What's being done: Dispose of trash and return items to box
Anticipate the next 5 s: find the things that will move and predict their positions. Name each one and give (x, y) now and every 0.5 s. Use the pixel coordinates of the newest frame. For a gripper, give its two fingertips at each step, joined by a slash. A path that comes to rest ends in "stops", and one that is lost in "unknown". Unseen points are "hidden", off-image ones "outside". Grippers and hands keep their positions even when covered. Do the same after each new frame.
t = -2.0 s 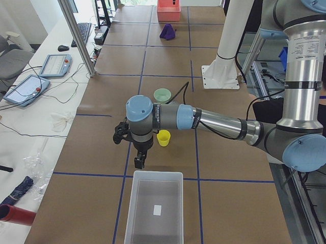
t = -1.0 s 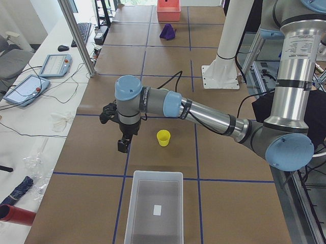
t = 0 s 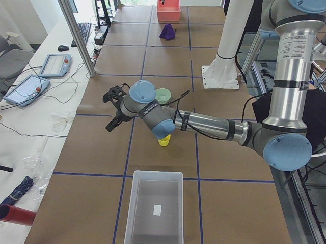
purple cloth: (168, 32) (168, 32) (168, 32) (167, 26) (165, 15) (162, 5) (161, 2) (162, 6) (163, 9) stops
robot's left gripper: (110, 129)/(123, 117) (117, 127)/(130, 116) (117, 126)/(130, 115) (117, 125)/(130, 115) (120, 125)/(133, 114) (122, 126)/(135, 116) (125, 130)/(137, 119) (140, 140)/(149, 126) (154, 142)/(156, 130) (158, 145)/(159, 137) (162, 146)/(164, 140)
robot's right gripper: (163, 6)/(161, 2) (163, 23)/(162, 18) (168, 29)/(167, 26) (168, 23)/(168, 22) (166, 4)/(166, 4) outside outside (157, 11)/(157, 6) (159, 13)/(158, 8) stops

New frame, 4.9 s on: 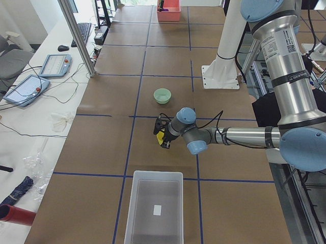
yellow cup: (164, 138) (159, 143) (154, 147) (149, 156) (144, 168) (139, 181) (141, 180) stops
robot's left gripper: (162, 147)/(163, 139) (164, 140)/(164, 140) (159, 144)/(159, 143) (139, 163)/(139, 163) (136, 188)/(136, 188) (134, 188)/(134, 188) (136, 179)/(137, 179) (131, 176)/(140, 168) (124, 141)/(134, 129) (141, 113)/(145, 102) (160, 105)/(159, 98)

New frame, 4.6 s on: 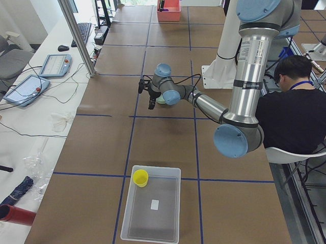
light green bowl: (162, 96) (162, 96) (161, 95) (144, 93) (137, 108) (143, 143) (148, 179) (156, 205) (162, 219) stops
robot's left gripper: (149, 110)/(150, 99) (162, 105)/(162, 99) (164, 102)/(164, 100) (149, 99)/(149, 98) (127, 106)/(127, 105) (120, 148)/(120, 148) (138, 192)/(138, 191) (157, 215)/(157, 214) (158, 224)/(162, 210) (159, 224)/(164, 203) (155, 195)/(160, 176)
robot's right gripper: (161, 13)/(160, 8) (161, 13)/(160, 8) (161, 13)/(161, 9) (162, 13)/(161, 9) (162, 13)/(161, 9) (162, 13)/(161, 9) (162, 13)/(161, 9) (162, 13)/(161, 9) (162, 13)/(161, 9) (166, 14)/(166, 10) (170, 15)/(170, 10)

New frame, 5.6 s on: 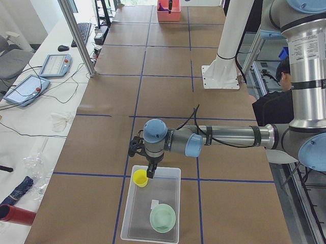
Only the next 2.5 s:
robot's right gripper: (170, 15)/(170, 11) (170, 15)/(170, 10) (170, 14)/(170, 10) (171, 8)/(171, 4) (171, 3)/outside (171, 4)/outside

